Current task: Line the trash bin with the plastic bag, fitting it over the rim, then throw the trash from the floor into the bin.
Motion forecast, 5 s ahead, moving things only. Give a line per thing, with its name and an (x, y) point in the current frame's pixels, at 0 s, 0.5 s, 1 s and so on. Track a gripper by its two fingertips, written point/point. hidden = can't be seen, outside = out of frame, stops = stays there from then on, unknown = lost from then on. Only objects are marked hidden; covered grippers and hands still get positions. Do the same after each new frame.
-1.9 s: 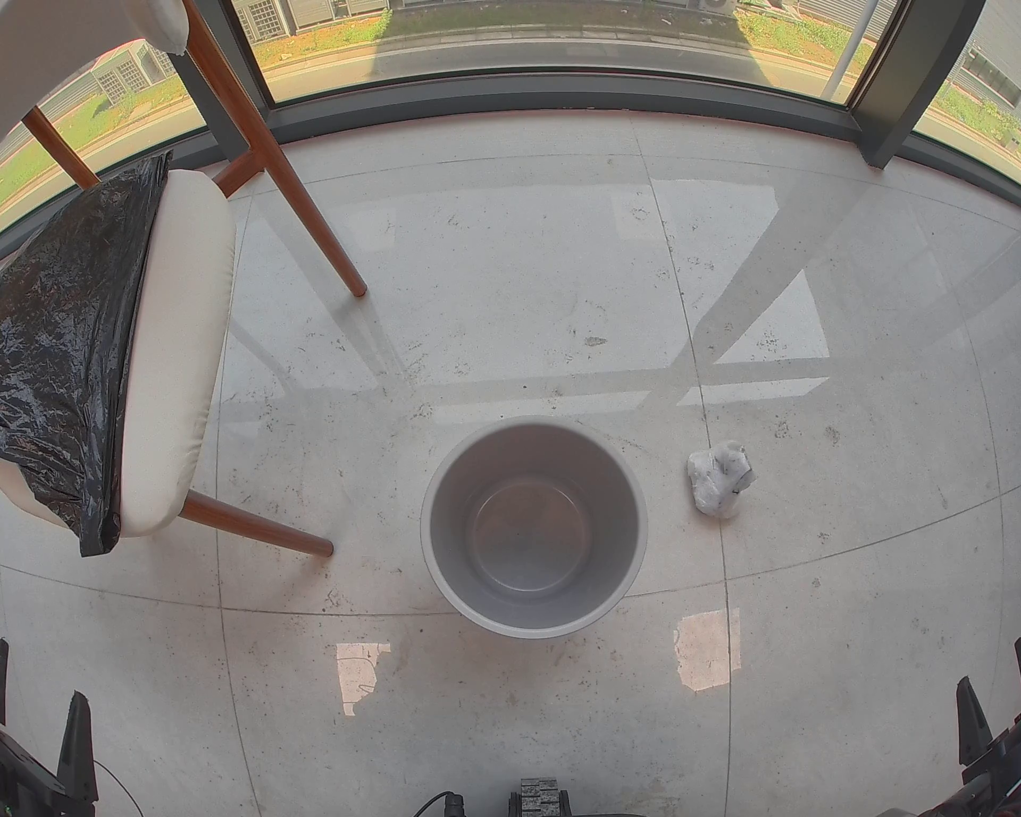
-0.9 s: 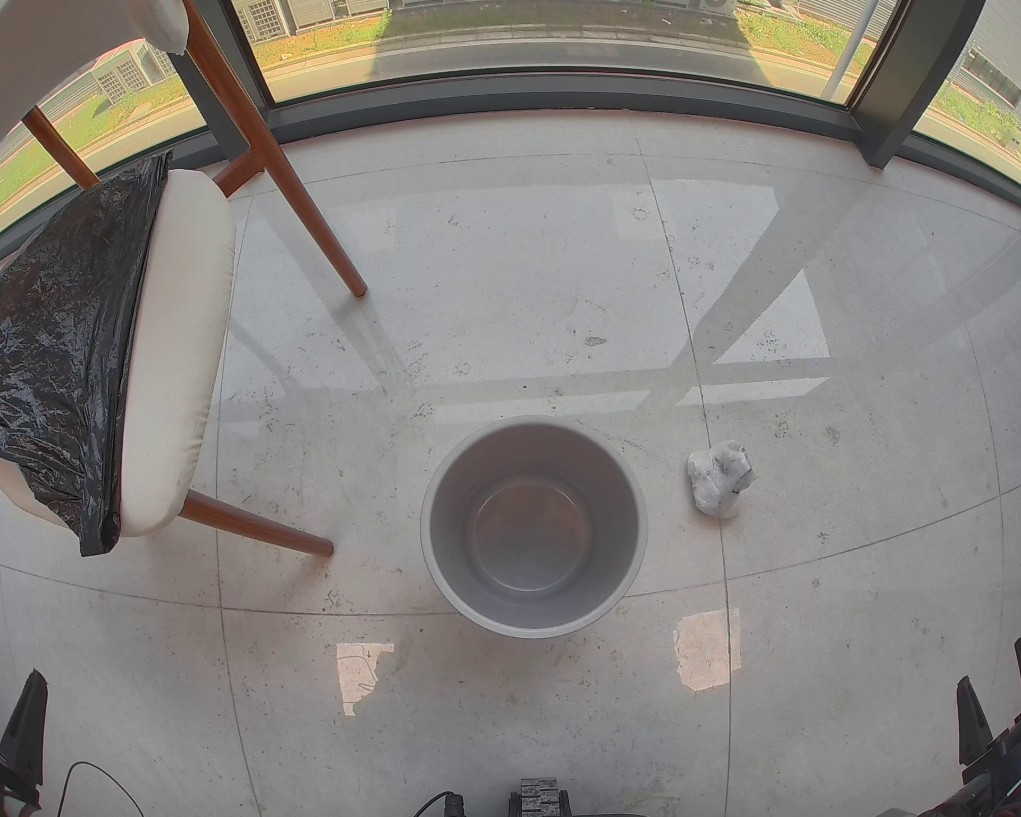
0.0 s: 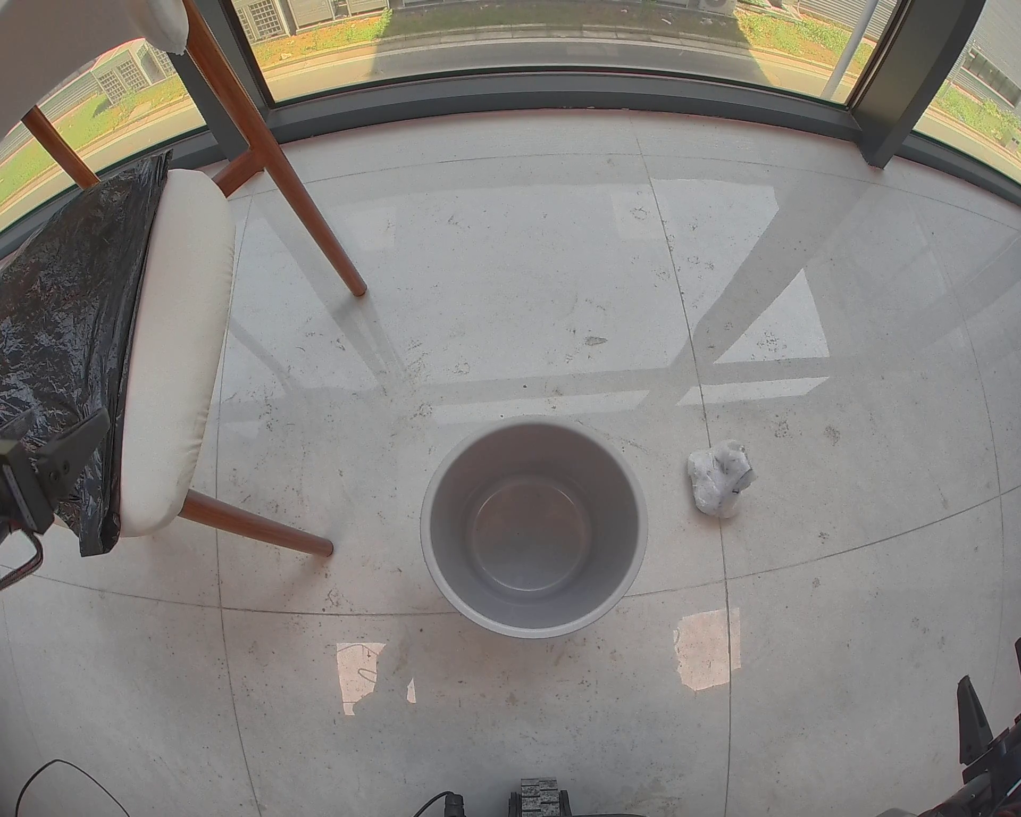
black plastic bag: (67, 343) (67, 343) (73, 343) (80, 342) (85, 344) (94, 370) (103, 394) (134, 417) (190, 429) (354, 456) (544, 482)
robot's left gripper: (29, 417)/(99, 414) (64, 329)/(136, 309) (90, 321)/(159, 304) (100, 326)/(169, 311) (131, 336)/(138, 335) (147, 354)/(153, 352) (156, 330)/(160, 326) (183, 333)/(185, 327) (231, 396)/(229, 390) (380, 533)/(381, 536) (591, 508)/(602, 512)

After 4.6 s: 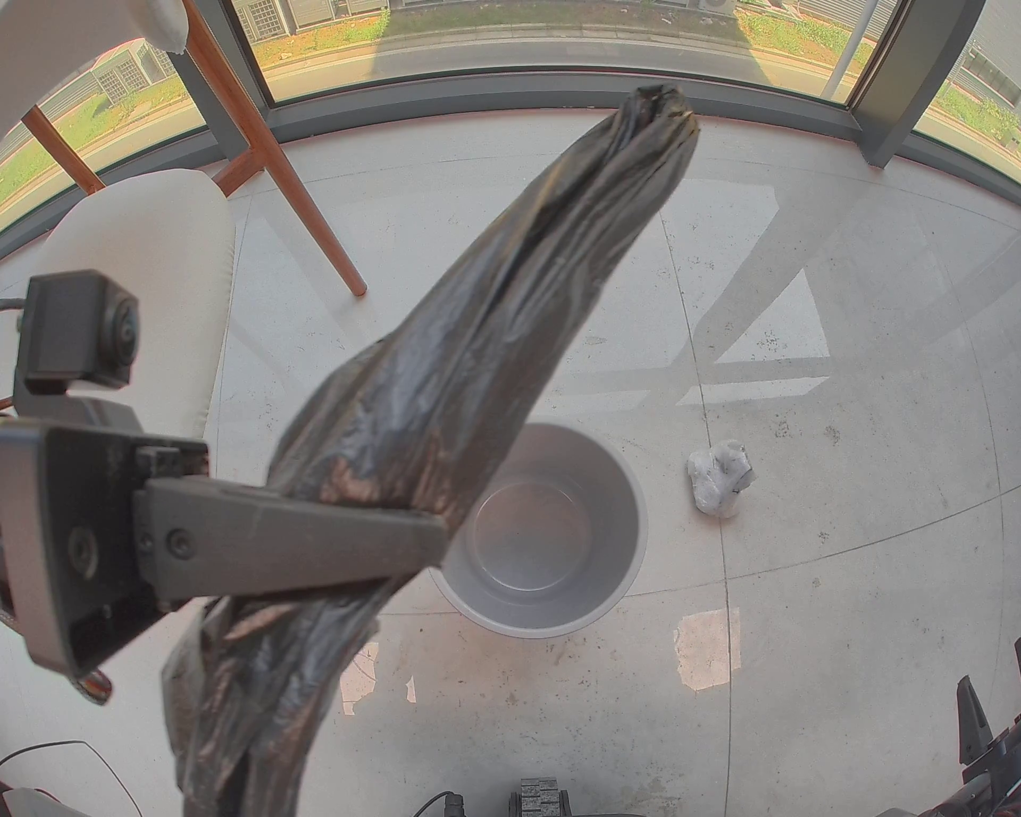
black plastic bag: (391, 463) (582, 487) (529, 444) (524, 461) (552, 517) (572, 560) (561, 551) (550, 543) stops
robot's left gripper: (434, 529)/(438, 533) (601, 508)/(611, 513) (535, 400)/(542, 404) (554, 395)/(562, 399) (578, 504)/(585, 510) (663, 614)/(670, 622) (666, 556)/(673, 563) (568, 520)/(575, 526) (561, 565)/(567, 572) (554, 590)/(560, 598) (534, 567)/(541, 574)
robot's right gripper: (964, 682)/(1017, 646) (964, 682)/(1016, 647) (964, 682)/(1017, 647) (964, 682)/(1017, 647) (964, 681)/(1017, 646) (965, 681)/(1017, 646) (964, 681)/(1017, 647) (963, 683)/(1016, 647) (1000, 653)/outside (1011, 472)/(1014, 494) (778, 413)/(826, 475)

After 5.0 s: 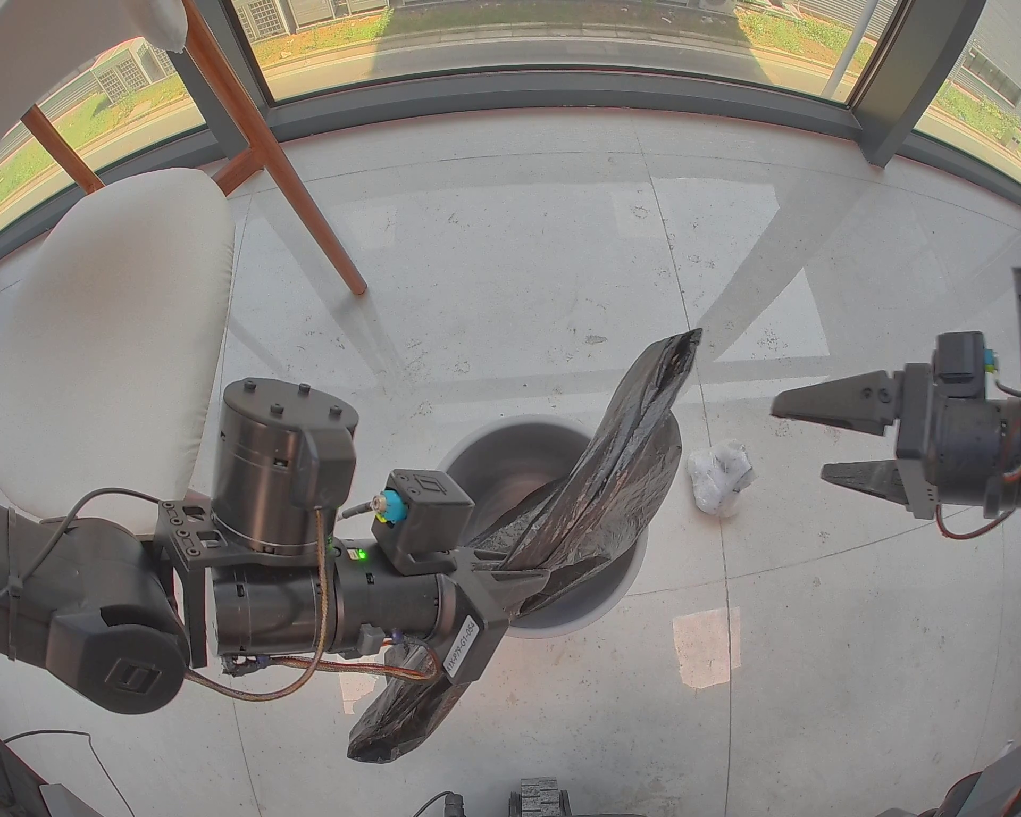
black plastic bag: (546, 543) (546, 542) (546, 541) (545, 541) (543, 542) (540, 551) (539, 548) (537, 514) (517, 500) (504, 527) (531, 557)
robot's left gripper: (534, 567)/(541, 574) (531, 563)/(538, 570) (531, 561)/(538, 568) (531, 557)/(538, 564) (533, 552)/(540, 559) (533, 551)/(540, 558) (523, 539)/(531, 545) (514, 491)/(521, 496) (468, 477)/(476, 480) (448, 514)/(456, 518) (480, 529)/(488, 533)
robot's right gripper: (778, 413)/(826, 475) (694, 397)/(760, 458) (682, 353)/(748, 416) (662, 373)/(731, 432) (636, 403)/(708, 456) (656, 451)/(660, 454) (660, 477)/(663, 478) (644, 457)/(648, 457) (575, 448)/(579, 449) (598, 519)/(602, 519) (641, 541)/(645, 540)

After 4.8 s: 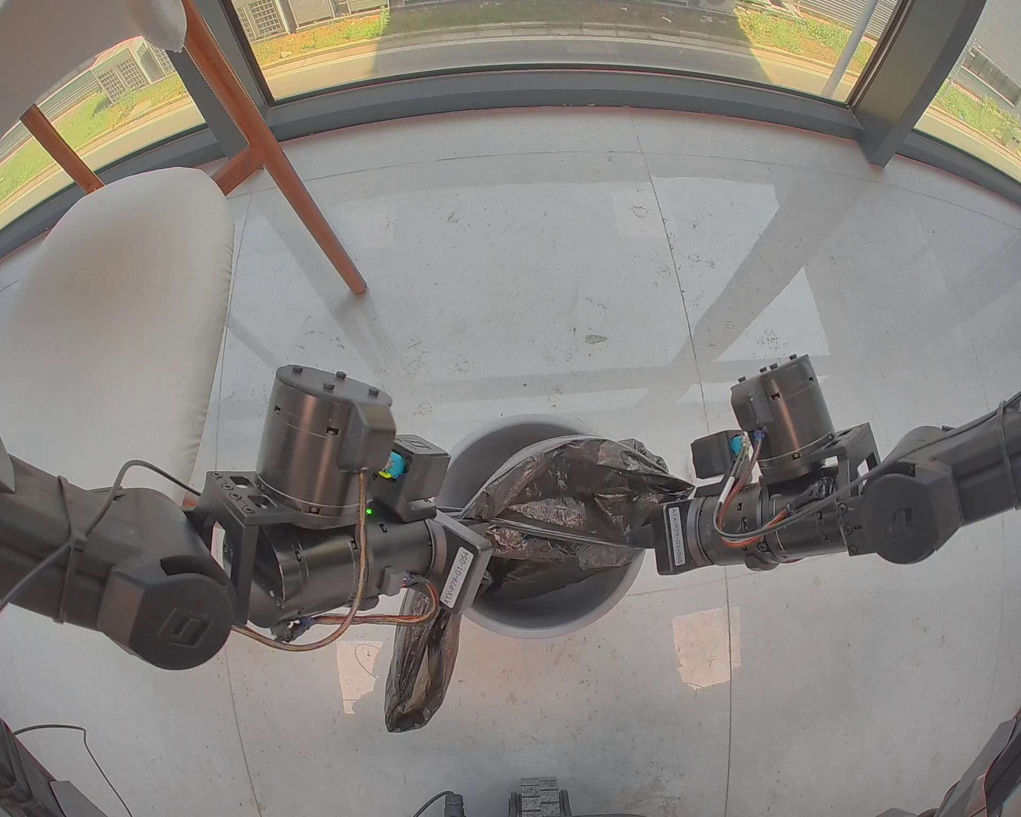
black plastic bag: (523, 546) (542, 574) (558, 574) (569, 574) (571, 574) (570, 574) (558, 574) (547, 574) (538, 567) (524, 537) (521, 491)
robot's left gripper: (470, 518)/(477, 522) (502, 565)/(509, 569) (472, 538)/(566, 597) (484, 525)/(578, 578) (515, 571)/(609, 638) (529, 561)/(619, 626) (482, 523)/(572, 578) (383, 482)/(469, 530) (354, 454)/(441, 496) (416, 449)/(425, 454) (446, 413)/(451, 415)
robot's right gripper: (635, 542)/(638, 542) (652, 566)/(655, 565) (654, 569)/(657, 568) (654, 567)/(658, 567) (658, 563)/(661, 562) (660, 563)/(663, 562) (662, 562)/(665, 561) (668, 554)/(672, 554) (679, 539)/(683, 538) (676, 520)/(679, 519) (670, 482)/(673, 482)

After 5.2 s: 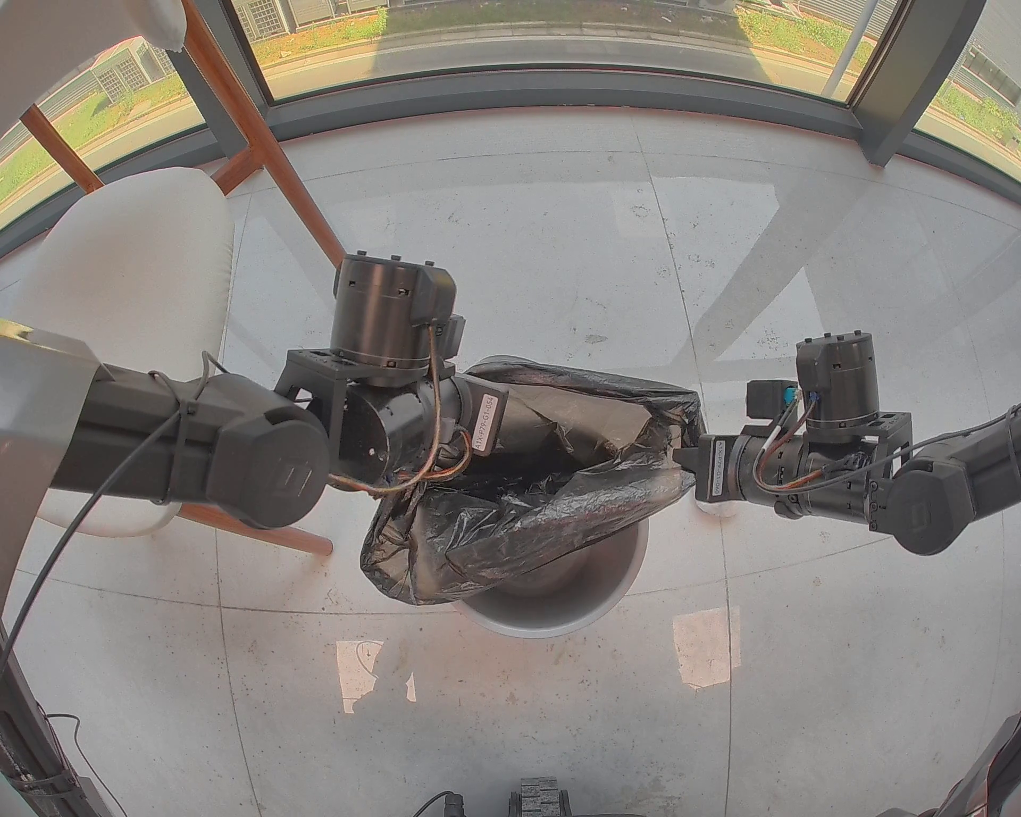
black plastic bag: (523, 472) (534, 468) (534, 472) (534, 473) (534, 474) (540, 482) (543, 494) (537, 503) (531, 512) stops
robot's left gripper: (461, 385)/(466, 387) (482, 378)/(487, 379) (485, 392)/(490, 393) (486, 392)/(491, 393) (486, 393)/(491, 394) (486, 394)/(491, 395) (480, 407)/(485, 408) (467, 417)/(471, 419) (437, 408)/(442, 410) (418, 420)/(422, 422) (420, 419)/(424, 421)
robot's right gripper: (676, 460)/(679, 460) (686, 438)/(715, 438) (593, 501)/(670, 522) (557, 534)/(639, 549) (551, 508)/(601, 519) (582, 523)/(586, 523) (632, 597)/(636, 597) (619, 633)/(629, 634) (581, 629)/(669, 634) (576, 573)/(662, 588) (553, 530)/(636, 551)

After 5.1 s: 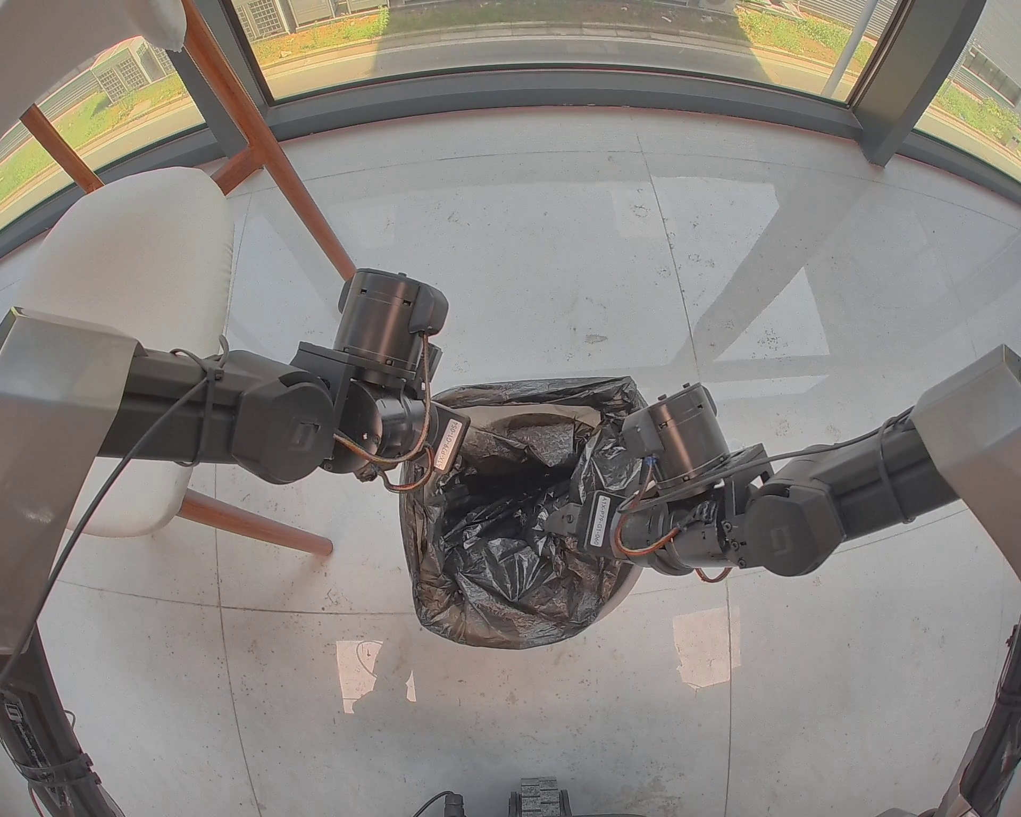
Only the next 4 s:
black plastic bag: (525, 507) (525, 512) (546, 546) (532, 526) (528, 507) stops
robot's left gripper: (419, 419)/(424, 420) (417, 423)/(422, 425) (422, 437)/(427, 439) (424, 423)/(428, 425) (425, 386)/(434, 389) (392, 354)/(477, 378) (393, 386)/(477, 415) (374, 375)/(459, 400) (370, 386)/(454, 412)
robot's right gripper: (551, 530)/(628, 549) (591, 552)/(595, 553) (655, 617)/(664, 617) (624, 587)/(705, 591) (635, 559)/(715, 568) (628, 486)/(704, 502) (635, 486)/(710, 502) (632, 447)/(704, 465) (650, 431)/(717, 449)

